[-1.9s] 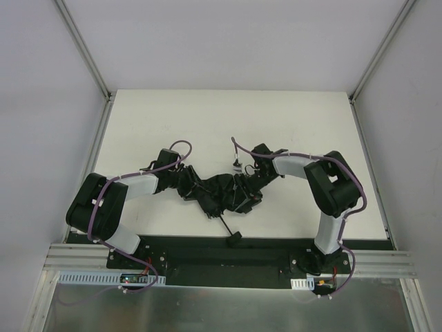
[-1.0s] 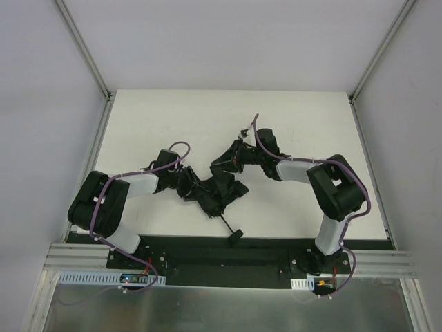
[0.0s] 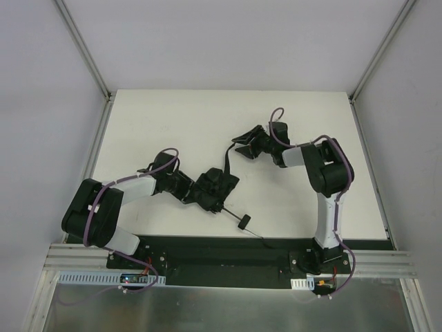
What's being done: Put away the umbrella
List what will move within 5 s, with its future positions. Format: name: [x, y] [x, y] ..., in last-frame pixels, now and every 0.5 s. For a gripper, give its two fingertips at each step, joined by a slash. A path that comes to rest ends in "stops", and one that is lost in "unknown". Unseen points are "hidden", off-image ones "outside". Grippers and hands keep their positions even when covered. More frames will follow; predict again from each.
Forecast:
robot's left gripper: [200, 199]/[204, 192] [198, 202]/[202, 194] [197, 202]/[202, 195] [197, 203]/[202, 196] [188, 198]/[199, 176] [194, 201]/[202, 180] [202, 194]/[205, 184] [204, 188]/[206, 184] [203, 191]/[205, 186] [203, 194]/[206, 189] [194, 202]/[205, 181]
robot's right gripper: [233, 140]/[236, 148] [224, 165]/[237, 158] [200, 207]/[209, 191] [203, 205]/[207, 198] [203, 202]/[208, 197] [206, 196]/[209, 195] [210, 195]/[212, 196] [210, 190]/[217, 190] [204, 191]/[215, 175] [210, 196]/[214, 188] [208, 193]/[210, 188]

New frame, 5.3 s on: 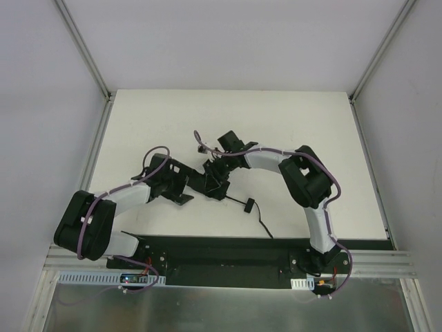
black folding umbrella: [215, 185] [213, 177] [213, 174] [212, 176] [211, 180] [210, 181] [210, 181] [210, 184] stops
robot's left gripper: [193, 195]/[200, 174] [199, 181]/[205, 163] [202, 175]/[206, 164] [200, 178]/[205, 168] [199, 182]/[203, 172] [199, 185]/[204, 176] [193, 188]/[205, 172] [198, 186]/[202, 181] [199, 190]/[203, 184] [199, 192]/[203, 185] [195, 192]/[205, 179]
robot's right gripper: [206, 190]/[209, 187] [206, 179]/[209, 178] [206, 175]/[209, 175] [204, 173]/[213, 171] [202, 178]/[212, 162] [205, 187]/[210, 175] [207, 180]/[208, 178] [205, 187]/[207, 187] [205, 183]/[217, 176] [206, 196]/[216, 180] [210, 190]/[213, 186]

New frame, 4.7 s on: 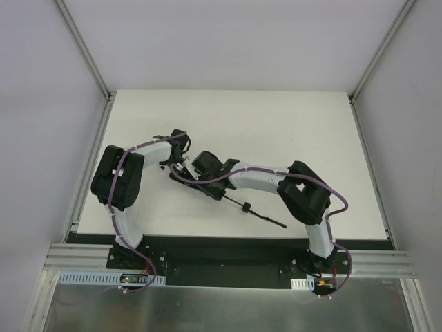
black folding umbrella: [209, 187] [213, 185] [216, 188] [216, 190] [216, 192] [217, 193] [219, 194] [221, 195] [220, 197] [221, 194] [228, 182]
robot's left gripper: [199, 190]/[203, 184] [196, 191]/[206, 178] [203, 187]/[206, 181] [202, 195]/[206, 189] [201, 198]/[204, 193] [194, 196]/[205, 180] [202, 192]/[207, 184] [203, 194]/[206, 188] [201, 197]/[205, 191] [200, 192]/[204, 185] [192, 174]/[203, 159]
robot's right gripper: [209, 191]/[212, 187] [210, 193]/[213, 190] [211, 193]/[215, 193] [207, 195]/[217, 182] [210, 203]/[215, 193] [212, 196]/[215, 190] [211, 199]/[214, 198] [212, 196]/[221, 189] [217, 210]/[226, 196] [216, 203]/[220, 196] [226, 193]/[231, 188]

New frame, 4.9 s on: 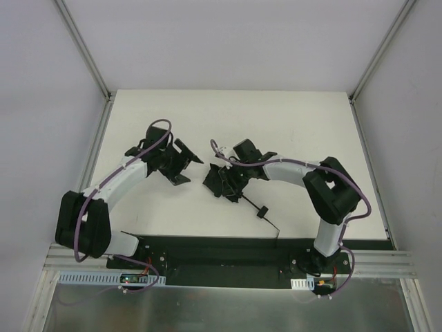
black folding umbrella: [228, 185] [229, 163] [234, 165] [232, 164] [231, 163] [229, 161] [229, 158] [231, 153] [223, 129] [224, 128] [224, 124]
robot's left gripper: [192, 178]/[203, 162] [202, 169]/[215, 152] [206, 161]/[217, 141] [213, 164]/[223, 143] [217, 157]/[227, 138] [219, 156]/[227, 140] [221, 150]/[225, 143] [224, 142]/[227, 136] [211, 113]/[213, 108] [214, 112]/[215, 109] [213, 108]/[214, 105]
robot's right gripper: [223, 194]/[228, 189] [226, 172]/[231, 166] [232, 173]/[237, 166] [230, 171]/[235, 164] [224, 172]/[228, 165] [221, 173]/[225, 166] [221, 172]/[226, 165] [223, 170]/[236, 157] [246, 140]/[262, 138] [233, 129]/[240, 130] [229, 125]/[234, 127]

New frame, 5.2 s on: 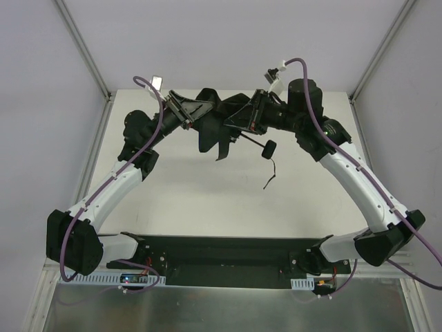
black folding umbrella: [224, 122] [221, 105] [217, 91] [211, 74] [206, 61] [206, 63] [208, 64] [211, 68] [218, 88] [224, 111] [214, 130]
robot's left gripper: [213, 105]/[213, 103] [206, 91]/[207, 88] [195, 77]/[194, 73] [191, 62]/[189, 58] [182, 43]/[179, 40] [186, 45]/[182, 43] [188, 46]/[183, 44] [190, 50]/[186, 48] [211, 69]/[206, 65] [210, 107]/[207, 100] [201, 138]/[199, 131]
robot's right gripper: [225, 122]/[226, 123] [212, 115]/[212, 115] [211, 113]/[211, 114] [226, 135]/[241, 138] [246, 126]/[250, 149] [219, 111]/[215, 135] [212, 110]/[209, 130] [207, 113]/[205, 123] [200, 101]/[200, 101] [217, 91]/[217, 91] [220, 111]/[220, 111]

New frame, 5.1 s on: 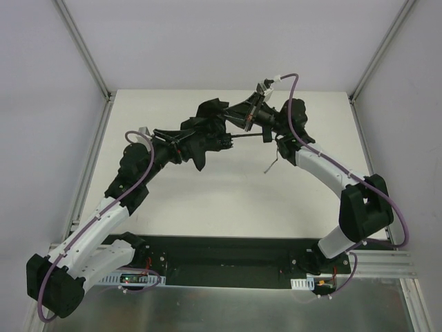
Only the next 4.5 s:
black folding umbrella: [213, 133] [211, 131] [210, 138] [208, 142] [206, 147] [205, 150] [201, 159] [200, 174] stops
robot's left gripper: [200, 139]/[198, 132] [199, 138]/[196, 130] [201, 140]/[201, 131] [203, 147]/[203, 137] [207, 145]/[207, 136] [199, 143]/[201, 134] [190, 150]/[193, 143] [193, 169]/[198, 163] [199, 169]/[204, 163] [200, 169]/[206, 164]
robot's right gripper: [220, 110]/[220, 110] [216, 107]/[216, 107] [210, 123]/[210, 123] [208, 133]/[208, 133] [209, 140]/[209, 140] [206, 141]/[206, 141] [199, 153]/[199, 153] [202, 171]/[202, 171] [204, 169]/[204, 169] [205, 167]/[205, 166]

